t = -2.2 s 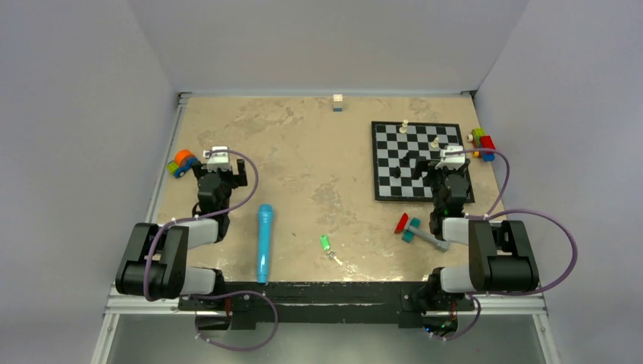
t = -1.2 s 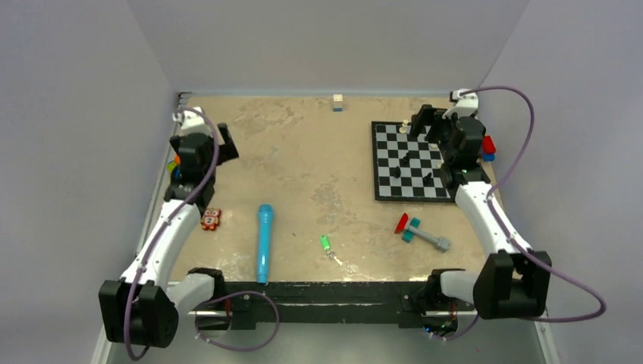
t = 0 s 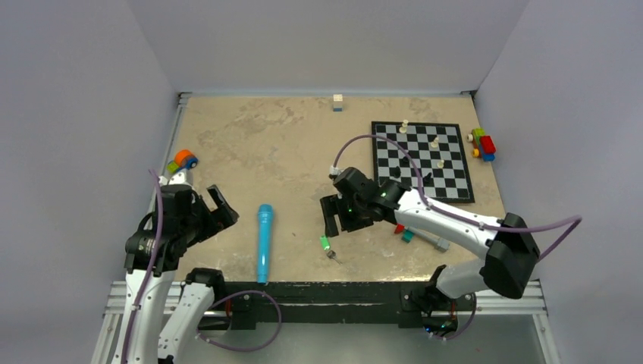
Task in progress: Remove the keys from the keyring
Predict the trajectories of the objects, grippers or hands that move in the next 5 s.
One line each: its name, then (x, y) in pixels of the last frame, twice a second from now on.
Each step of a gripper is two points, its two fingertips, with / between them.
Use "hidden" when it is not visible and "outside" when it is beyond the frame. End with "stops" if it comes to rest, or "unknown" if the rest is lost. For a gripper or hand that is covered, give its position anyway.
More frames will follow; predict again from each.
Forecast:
key on ring with green tag: (330, 249) (330, 249) (327, 249) (325, 249) (319, 239) (298, 200) (290, 171) (288, 166) (284, 170) (279, 172) (278, 175)
robot's left gripper: (208, 230)/(237, 215) (212, 229)/(241, 218) (215, 229)/(244, 221) (215, 229)/(244, 221) (219, 227)/(248, 220) (237, 205)/(262, 209) (254, 169)/(270, 186) (271, 152)/(282, 169) (278, 160)/(285, 176) (281, 164)/(287, 177) (284, 170)/(287, 177)
robot's right gripper: (327, 234)/(349, 228) (323, 248)/(340, 242) (317, 242)/(328, 238) (320, 239)/(320, 239) (319, 232)/(319, 232) (296, 191)/(296, 191) (287, 153)/(287, 153) (285, 151)/(285, 151) (282, 157)/(282, 157) (279, 162)/(279, 162) (278, 163)/(278, 163)

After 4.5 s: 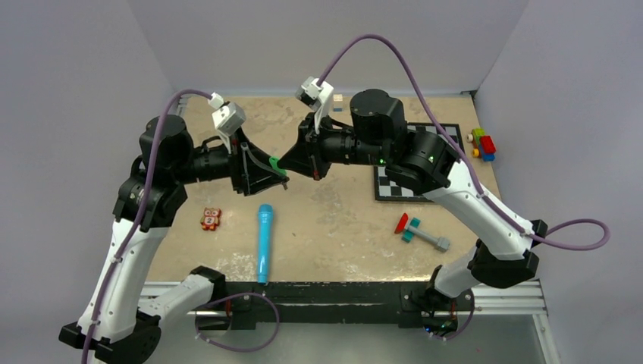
key on ring with green tag: (279, 172) (278, 175) (278, 177) (279, 182) (279, 181) (283, 163) (283, 146) (281, 139) (281, 138) (280, 135) (289, 145)
robot's left gripper: (281, 164)/(287, 177) (284, 170)/(287, 177) (284, 176)/(286, 183) (284, 182)/(284, 183) (284, 184)/(284, 185) (289, 166)/(289, 166) (287, 143)/(287, 143) (285, 138)/(285, 138) stops
robot's right gripper: (279, 162)/(279, 162) (278, 164)/(278, 164) (276, 170)/(276, 170) (276, 172)/(276, 172) (273, 176)/(274, 173) (283, 158)/(292, 142) (301, 143)/(304, 132) (293, 146)/(293, 140) (290, 144)/(290, 140) (287, 141)/(287, 138) (287, 139)/(287, 139)

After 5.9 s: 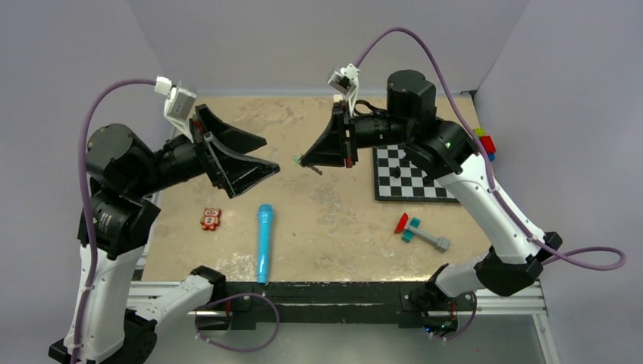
key on ring with green tag: (306, 165) (308, 205) (308, 216) (301, 213) (298, 206) (294, 198) (290, 176) (293, 164) (307, 181) (320, 193) (332, 203)
robot's left gripper: (266, 139)/(279, 163) (275, 161)/(288, 182) (285, 184)/(294, 195) (284, 191)/(287, 203) (288, 196)/(288, 198) (289, 184)/(289, 184) (286, 155)/(286, 155) (283, 130)/(291, 143) (283, 132)/(295, 150) (264, 161)/(291, 165) (275, 179)/(296, 186)
robot's right gripper: (302, 159)/(302, 159) (306, 197)/(306, 197) (305, 210)/(305, 210) (293, 201)/(293, 201) (290, 199)/(290, 199) (291, 186)/(291, 186) (286, 160)/(286, 160) (285, 151)/(285, 151) (310, 170)/(310, 170) (341, 212)/(341, 212) (329, 200)/(329, 200)

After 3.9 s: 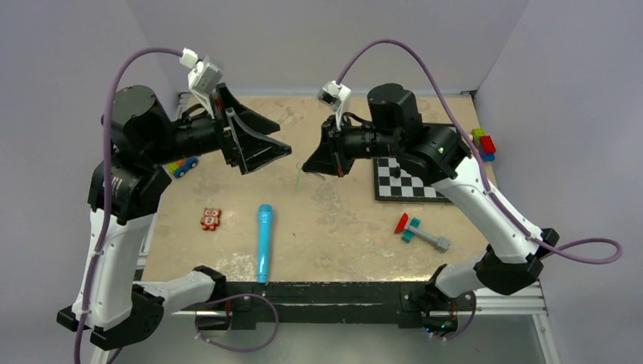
key on ring with green tag: (304, 178) (317, 191) (330, 203) (327, 201) (320, 197) (315, 191) (316, 193) (312, 192) (307, 163) (290, 121) (300, 124)
robot's left gripper: (281, 125)/(292, 145) (272, 157)/(297, 162) (269, 179)/(292, 185) (289, 176)/(300, 186) (304, 165)/(307, 173) (308, 173)/(309, 178) (308, 180)/(308, 182) (308, 180)/(308, 181) (307, 150)/(307, 150) (289, 105)/(289, 105) (283, 120)/(299, 128)
robot's right gripper: (304, 165)/(304, 165) (338, 205)/(338, 205) (330, 202)/(330, 202) (321, 176)/(321, 176) (318, 175)/(318, 175) (312, 182)/(312, 182) (310, 182)/(310, 182) (308, 182)/(308, 182) (301, 152)/(301, 152) (285, 109)/(285, 109) (307, 118)/(307, 118)

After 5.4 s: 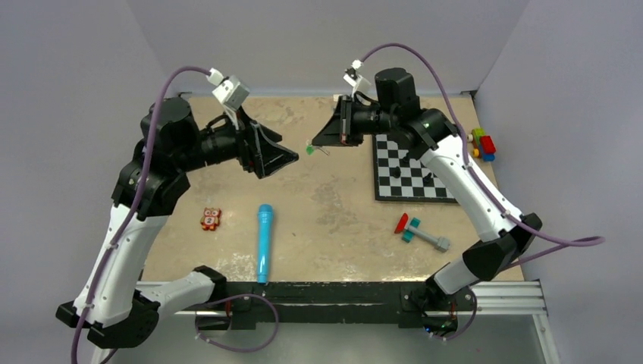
key on ring with green tag: (314, 150) (337, 185) (323, 184) (318, 180) (320, 176) (323, 178) (319, 181) (319, 181) (318, 179) (318, 164) (316, 160)
robot's left gripper: (282, 137)/(298, 154) (292, 157)/(306, 168) (304, 172)/(312, 182) (308, 169)/(314, 179) (313, 169)/(316, 176) (308, 157)/(313, 168) (313, 164)/(314, 168) (314, 170)/(315, 170) (314, 167)/(315, 167) (315, 153)/(315, 153) (314, 148)/(314, 148)
robot's right gripper: (314, 142)/(314, 142) (334, 181)/(334, 181) (322, 179)/(322, 179) (314, 174)/(314, 174) (316, 169)/(316, 169) (319, 171)/(319, 171) (317, 173)/(317, 173) (316, 172)/(316, 172) (315, 169)/(315, 169) (313, 154)/(313, 154) (312, 149)/(312, 149)

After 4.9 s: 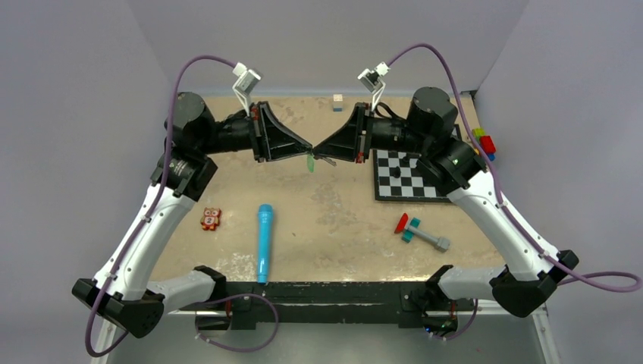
key on ring with green tag: (316, 161) (316, 158) (311, 152) (306, 144) (318, 143) (329, 175) (326, 182) (323, 176) (323, 175) (325, 168) (321, 153)
robot's left gripper: (314, 149)/(314, 149) (314, 147)/(314, 147) (313, 137)/(314, 139) (315, 135)/(319, 144) (295, 136)/(308, 158) (301, 150)/(312, 170) (310, 165)/(315, 177) (315, 164)/(317, 171) (317, 165)/(317, 165) (317, 158)/(317, 158) (315, 139)/(315, 139)
robot's right gripper: (312, 150)/(312, 150) (312, 149)/(312, 149) (304, 137)/(304, 137) (299, 129)/(299, 129) (318, 135)/(318, 135) (332, 173)/(332, 173) (324, 174)/(324, 174) (319, 165)/(319, 165) (321, 164)/(321, 164) (321, 157)/(321, 157) (319, 138)/(319, 138)

